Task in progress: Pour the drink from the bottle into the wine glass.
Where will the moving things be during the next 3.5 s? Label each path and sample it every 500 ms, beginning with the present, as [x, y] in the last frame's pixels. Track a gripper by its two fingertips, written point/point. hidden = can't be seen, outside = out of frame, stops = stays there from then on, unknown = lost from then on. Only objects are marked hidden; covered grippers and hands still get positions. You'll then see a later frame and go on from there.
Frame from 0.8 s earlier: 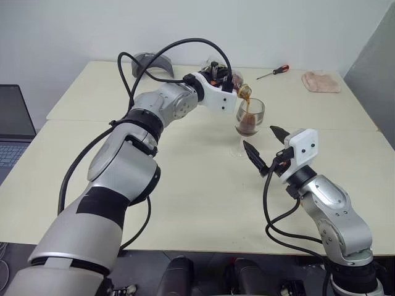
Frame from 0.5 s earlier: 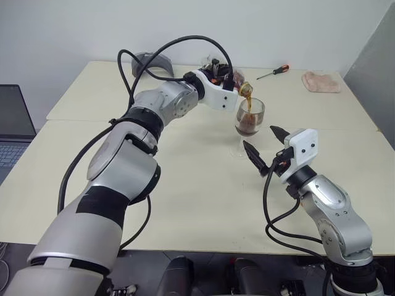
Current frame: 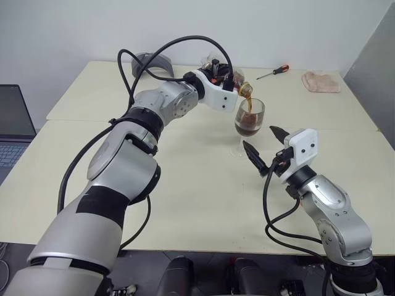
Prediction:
clear plastic drink bottle: [224, 73] [224, 72] [224, 69] [220, 75] [168, 107] [137, 117] [132, 122] [130, 121]
left gripper: [226, 63]/[218, 80] [226, 63]/[218, 80] [222, 58]/[219, 78] [210, 67]/[220, 86] [159, 102]/[177, 108] [125, 114]/[144, 113] [119, 121]/[142, 120] [112, 124]/[148, 123]
right gripper: [243, 141]/[269, 126] [242, 141]/[268, 126] [241, 142]/[268, 127] [238, 144]/[264, 128] [220, 178]/[236, 151] [210, 174]/[224, 146] [207, 174]/[219, 145] [209, 175]/[220, 147]

